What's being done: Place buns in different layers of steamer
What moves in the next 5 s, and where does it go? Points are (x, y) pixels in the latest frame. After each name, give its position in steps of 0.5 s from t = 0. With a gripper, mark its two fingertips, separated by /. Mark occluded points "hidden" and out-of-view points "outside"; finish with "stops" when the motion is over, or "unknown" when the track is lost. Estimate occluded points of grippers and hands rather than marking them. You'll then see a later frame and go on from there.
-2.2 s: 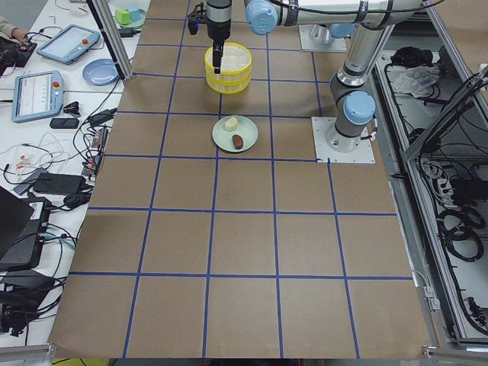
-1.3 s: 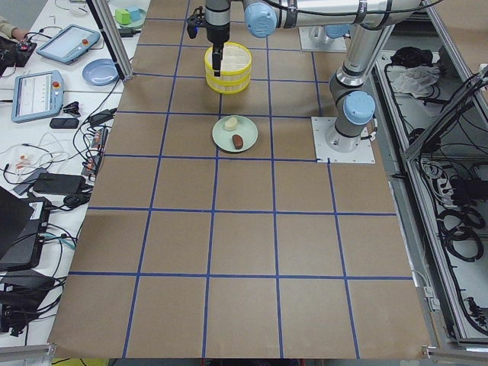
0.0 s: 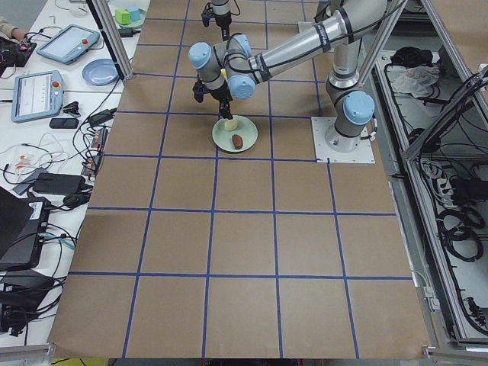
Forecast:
yellow steamer layer: (228, 62) (227, 52) (226, 43) (227, 34) (229, 25) (229, 22) (229, 22) hidden hidden hidden hidden
robot's left gripper: (232, 119)/(231, 102) (233, 128)/(233, 112) (235, 128)/(234, 122) (224, 116)/(224, 114) (217, 79)/(217, 78) (222, 61)/(222, 59) (231, 61)/(229, 54) (223, 69)/(220, 51) (213, 94)/(216, 78) (226, 128)/(233, 111) (234, 140)/(240, 124)
robot's right gripper: (229, 50)/(229, 41) (228, 47)/(228, 45) (227, 32)/(227, 31) (226, 15)/(225, 14) (226, 12)/(226, 11) (226, 12)/(226, 11) (226, 12)/(226, 11) (227, 16)/(227, 15) (228, 33)/(228, 32) (227, 44)/(228, 43) (227, 46)/(227, 45)

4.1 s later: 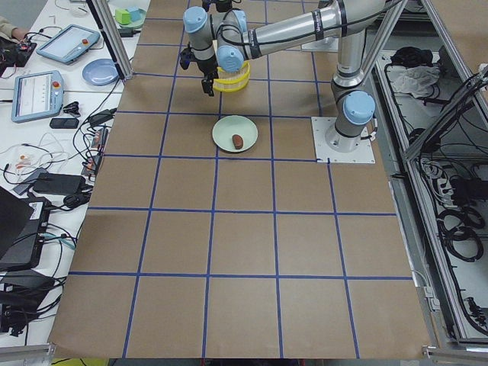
brown bun: (238, 142) (238, 142) (238, 142) (238, 142) (232, 134) (227, 120) (224, 91) (223, 68) (223, 58) hidden hidden
robot's left gripper: (213, 97)/(217, 81) (228, 130)/(235, 114) (234, 141)/(240, 125) (235, 145)/(239, 133) (234, 140)/(235, 138) (222, 122)/(222, 120) (219, 92)/(219, 90) (220, 68)/(219, 66) (221, 55)/(220, 53) (224, 52)/(223, 50) (224, 53)/(224, 51)
robot's right gripper: (228, 35)/(228, 34) (227, 44)/(227, 43) (227, 46)/(227, 45) (228, 45)/(228, 44) (229, 45)/(229, 44) (230, 45)/(230, 44) (231, 46)/(231, 45) (230, 46)/(230, 45) (230, 46)/(230, 44) (227, 36)/(227, 25) (233, 1)/outside

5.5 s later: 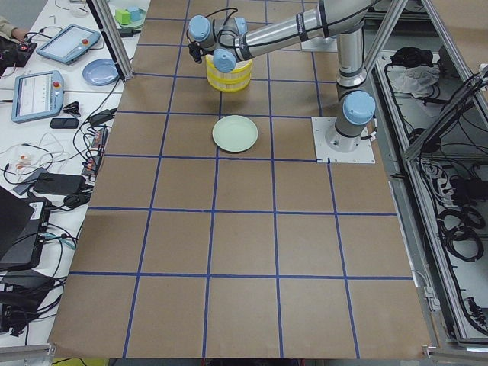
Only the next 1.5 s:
robot's left gripper: (222, 58)/(221, 55) (221, 64)/(214, 47) (211, 71)/(210, 55) (215, 74)/(217, 59)

